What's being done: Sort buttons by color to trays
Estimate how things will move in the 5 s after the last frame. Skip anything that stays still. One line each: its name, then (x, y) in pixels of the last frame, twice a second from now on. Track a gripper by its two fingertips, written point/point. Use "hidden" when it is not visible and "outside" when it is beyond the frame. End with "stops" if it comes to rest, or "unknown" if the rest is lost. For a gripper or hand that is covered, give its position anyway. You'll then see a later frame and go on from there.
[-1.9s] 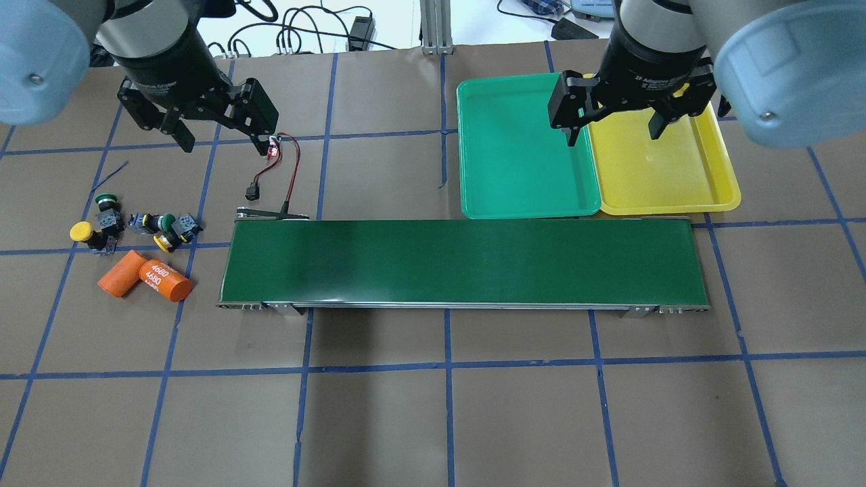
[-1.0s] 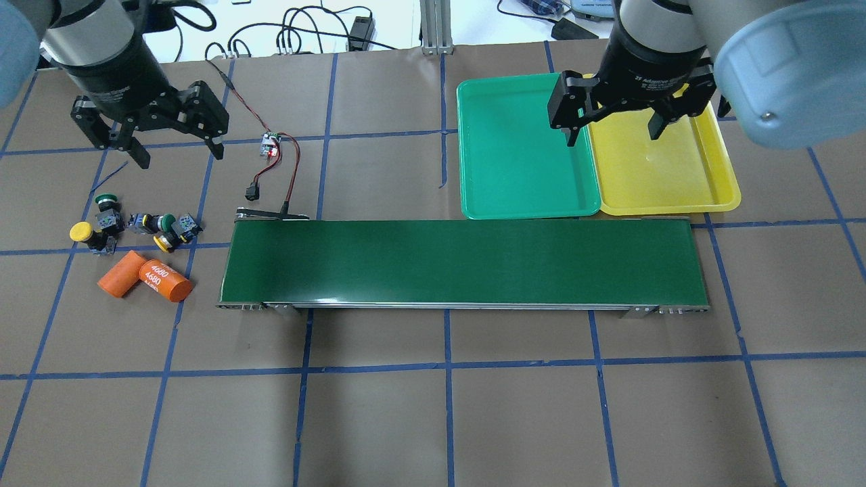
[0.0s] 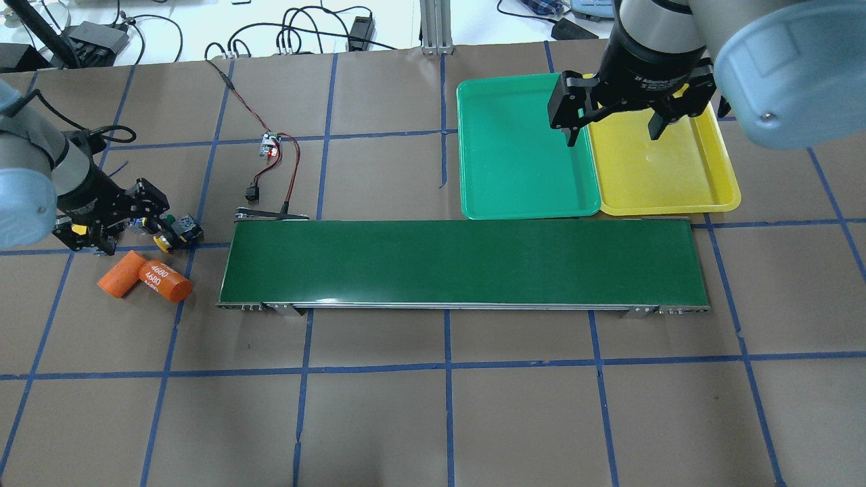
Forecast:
orange cylinder marked 4680: (165, 280) (166, 276) (166, 272) (166, 268) (212, 248) (248, 235) (265, 238) (275, 243) (285, 242) (296, 242) (305, 243)
robot's left gripper: (114, 249)/(164, 226) (129, 289)/(172, 259) (147, 298)/(180, 270) (162, 279)/(180, 259) (184, 242)/(202, 220) (245, 256)/(259, 234) (249, 258)/(271, 219) (185, 241)/(225, 203) (94, 248)/(143, 228) (80, 261)/(126, 265) (95, 271)/(134, 281)

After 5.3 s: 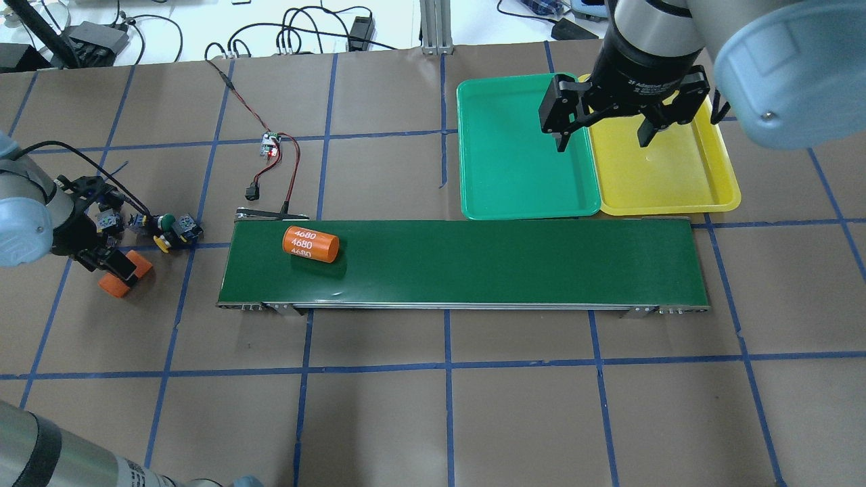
orange cylinder marked 4680: (311, 243) (321, 243) (331, 244) (339, 245) (347, 244) (359, 245) (369, 245) (378, 246) (385, 251) (393, 256) (403, 252)
plain orange cylinder: (124, 273) (120, 267) (127, 260) (185, 238) (231, 233) (258, 246) (274, 255) (283, 260) (292, 258) (301, 257) (310, 257)
robot's left gripper: (99, 267)/(134, 282) (114, 266)/(137, 279) (127, 261)/(143, 272) (194, 230)/(206, 249) (245, 231)/(250, 254) (261, 237)/(266, 262) (249, 209)/(261, 254) (204, 187)/(233, 221) (141, 206)/(186, 218) (74, 209)/(123, 210) (43, 232)/(93, 224)

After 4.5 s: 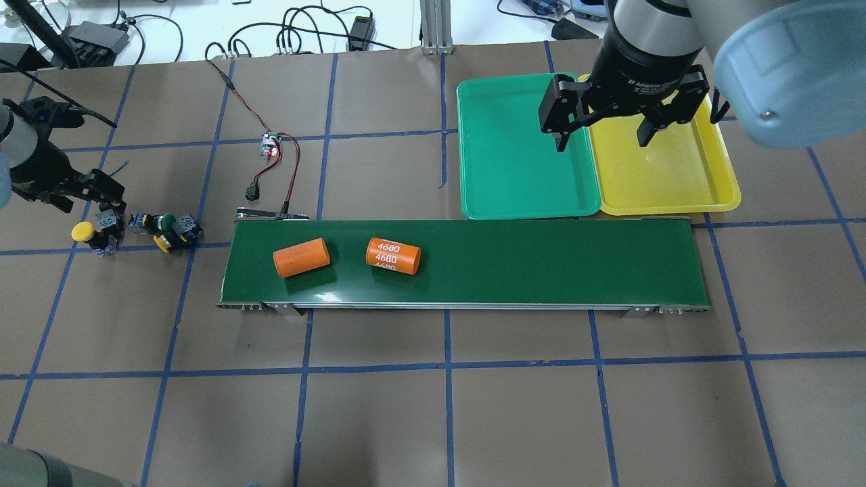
orange cylinder marked 4680: (394, 256) (404, 252) (413, 252) (422, 252) (432, 252) (442, 253) (449, 253) (460, 253) (468, 253) (482, 253) (493, 253)
plain orange cylinder: (302, 257) (310, 257) (320, 257) (329, 257) (339, 257) (348, 257) (356, 258) (366, 258) (375, 257) (389, 257) (399, 257)
yellow mushroom push button: (92, 237) (92, 237) (92, 237) (92, 237) (87, 234) (107, 231) (155, 231) (226, 239) (262, 242) (292, 242) (313, 245)
robot's left gripper: (73, 209)/(122, 210) (43, 233)/(92, 225) (59, 235)/(104, 222) (68, 241)/(110, 227) (83, 242)/(101, 236) (91, 234)/(107, 229) (172, 236)/(189, 233) (244, 244)/(260, 242) (267, 244)/(282, 241) (290, 246)/(303, 242) (289, 254)/(311, 246)
robot's right gripper: (562, 144)/(637, 141) (562, 144)/(637, 141) (564, 151)/(638, 148) (568, 189)/(637, 186) (556, 224)/(618, 222) (542, 218)/(599, 215) (544, 217)/(600, 216) (543, 211)/(601, 209) (538, 212)/(594, 207) (536, 230)/(583, 208) (556, 240)/(589, 206)

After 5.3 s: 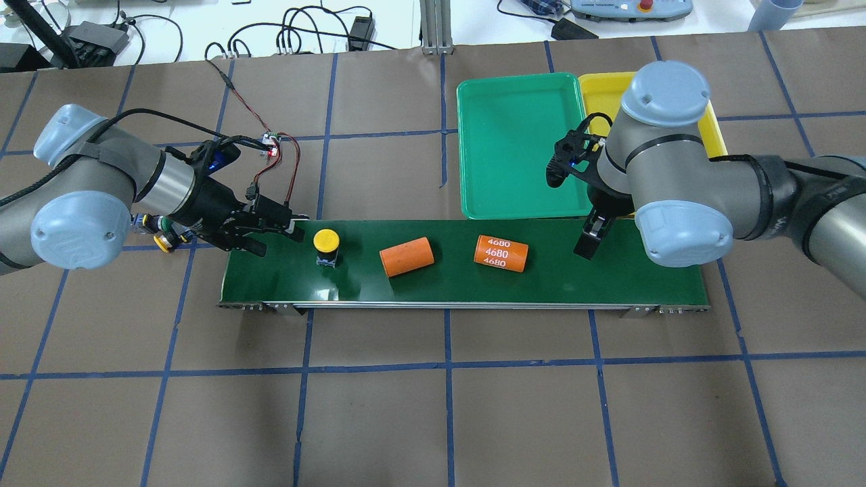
orange cylinder marked 4680: (501, 253) (512, 253) (522, 253) (532, 253) (542, 253) (553, 253) (563, 253) (572, 253) (582, 253) (592, 253) (601, 253)
plain orange cylinder: (406, 257) (417, 257) (427, 257) (437, 257) (447, 257) (457, 257) (467, 257) (476, 257) (486, 257) (496, 257) (505, 257)
yellow mushroom push button: (326, 248) (330, 248) (340, 248) (351, 248) (361, 248) (371, 248) (381, 248) (391, 248) (400, 248) (409, 248) (419, 248)
green push button with black block: hidden (108, 214) (108, 214) (108, 214) (108, 214) (108, 214) (98, 209) (111, 200) (177, 200) (244, 220) (275, 242)
robot's left gripper: (269, 252)/(304, 238) (197, 215)/(240, 206) (81, 166)/(132, 159) (67, 176)/(113, 165) (79, 204)/(122, 190) (91, 226)/(132, 211) (96, 222)/(116, 215) (91, 207)/(112, 200) (175, 209)/(198, 199) (249, 228)/(272, 223) (270, 254)/(293, 252)
robot's right gripper: (581, 250)/(605, 209) (612, 276)/(626, 232) (618, 280)/(625, 233) (614, 280)/(620, 233) (613, 280)/(619, 233) (613, 277)/(618, 230) (612, 278)/(617, 230) stops

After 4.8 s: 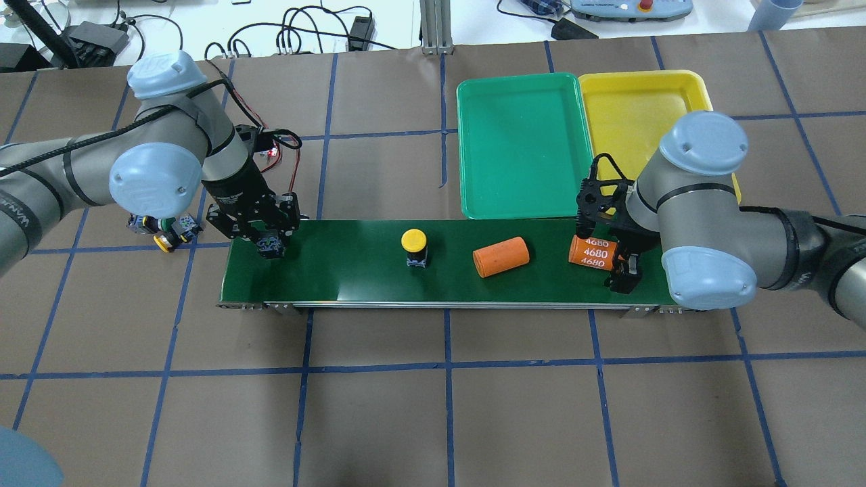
orange cylinder marked 4680: (597, 253) (607, 253) (616, 253) (626, 254) (636, 254) (646, 254) (655, 254) (664, 254) (673, 254) (682, 254) (707, 269)
plain orange cylinder: (501, 257) (511, 257) (520, 257) (529, 257) (539, 257) (548, 257) (558, 257) (567, 257) (577, 257) (586, 257) (595, 257)
yellow mushroom push button: (414, 248) (425, 248) (435, 248) (444, 248) (454, 248) (463, 248) (472, 248) (482, 248) (492, 248) (500, 248) (510, 248)
green push button with black block: (269, 239) (284, 245) (296, 248) (305, 248) (314, 249) (323, 249) (332, 249) (341, 249) (350, 249) (358, 249) (367, 249)
robot's left gripper: (266, 247)/(288, 244) (264, 247)/(303, 243) (191, 189)/(239, 187) (144, 192)/(179, 201) (166, 209)/(191, 228) (173, 214)/(199, 237) (173, 211)/(199, 234) (173, 207)/(197, 232) (178, 207)/(200, 233) (183, 213)/(203, 236) (187, 220)/(198, 234)

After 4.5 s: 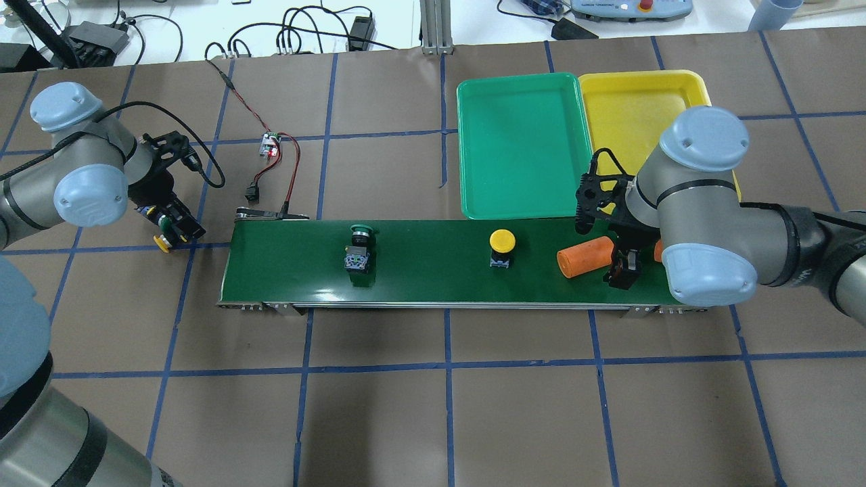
orange cylinder marked 4680: (682, 254) (708, 270) (733, 285) (759, 300) stops
plain orange cylinder: (586, 257) (595, 257) (605, 258) (614, 258) (624, 258) (632, 258) (640, 258) (652, 258) (662, 258) (673, 258) (685, 258)
yellow mushroom push button: (501, 248) (511, 248) (520, 248) (530, 248) (539, 248) (547, 248) (555, 248) (568, 248) (578, 248) (590, 248) (602, 248)
green push button with black block: (359, 249) (368, 249) (377, 249) (386, 249) (394, 249) (402, 249) (409, 249) (421, 249) (431, 249) (442, 249) (451, 249)
yellow push button with black block: (177, 233) (175, 228) (173, 224) (171, 219) (249, 222) (298, 244) (304, 253) (318, 253) (327, 253) (338, 253) (347, 253)
robot's left gripper: (184, 214)/(202, 236) (186, 220)/(198, 233) (181, 214)/(191, 226) (177, 202)/(192, 209) (256, 204)/(276, 203) (293, 233)/(314, 230) (281, 228)/(316, 222) (188, 187)/(237, 173) (153, 172)/(199, 156) (133, 155)/(183, 146) (122, 155)/(170, 148)
robot's right gripper: (607, 278)/(613, 231) (602, 279)/(607, 233) (601, 280)/(606, 233) (601, 280)/(605, 233) (601, 280)/(605, 233) (600, 280)/(605, 233) (599, 279)/(604, 232) (588, 273)/(594, 226) (586, 272)/(593, 225) (587, 272)/(592, 228) (600, 263)/(600, 241)

